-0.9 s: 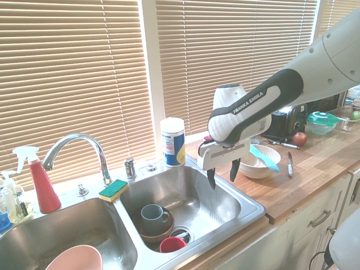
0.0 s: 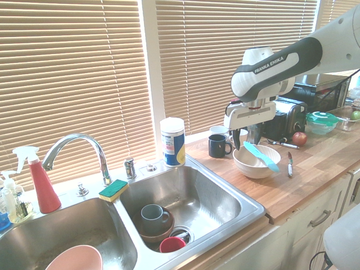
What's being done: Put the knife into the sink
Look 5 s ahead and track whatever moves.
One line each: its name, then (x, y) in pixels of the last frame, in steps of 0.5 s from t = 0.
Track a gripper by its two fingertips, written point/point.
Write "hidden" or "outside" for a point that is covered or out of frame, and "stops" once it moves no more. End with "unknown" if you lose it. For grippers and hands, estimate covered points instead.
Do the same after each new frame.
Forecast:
light blue plastic knife: (262, 156) (262, 156) (262, 156) (262, 156) (262, 156) (261, 157) (259, 152) (241, 167) (220, 186) (201, 206) (191, 217)
robot gripper: (238, 150)/(258, 145) (252, 160)/(271, 156) (255, 165)/(275, 162) (255, 165)/(273, 162) (258, 165)/(270, 161) (260, 165)/(267, 162) (258, 160)/(266, 157) (239, 174)/(246, 171) (217, 192)/(224, 188) (199, 211)/(205, 207) (190, 222)/(197, 218)

